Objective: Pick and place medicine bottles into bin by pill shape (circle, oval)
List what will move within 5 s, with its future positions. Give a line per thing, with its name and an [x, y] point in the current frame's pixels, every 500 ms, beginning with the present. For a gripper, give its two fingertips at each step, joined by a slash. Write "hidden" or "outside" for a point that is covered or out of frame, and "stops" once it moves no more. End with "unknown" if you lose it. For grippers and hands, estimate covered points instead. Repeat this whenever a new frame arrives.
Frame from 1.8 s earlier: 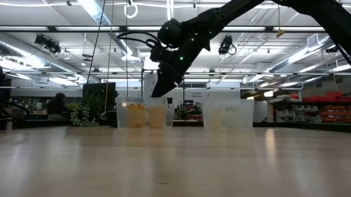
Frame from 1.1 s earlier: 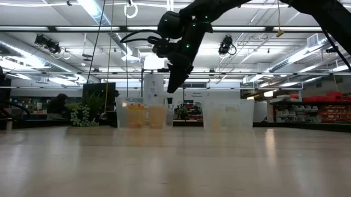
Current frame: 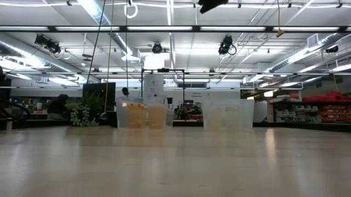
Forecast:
robot's right gripper: [199, 6]/[200, 14] outside outside outside/[240, 7] [255, 12]/[252, 22] outside/[254, 10] [260, 14]/[256, 25] [264, 42]/[260, 51] [268, 51]/[263, 59] [272, 28]/[266, 38] [279, 29]/[271, 40]

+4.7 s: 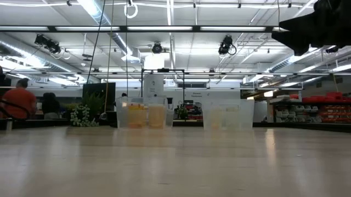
robot's left gripper: outside outside outside outside outside [83, 6]/[83, 6] [86, 19]/[86, 19] [90, 51]/[89, 50] stops
robot's right gripper: [278, 25]/[271, 35] [280, 35]/[271, 46] [280, 42]/[270, 53] stops

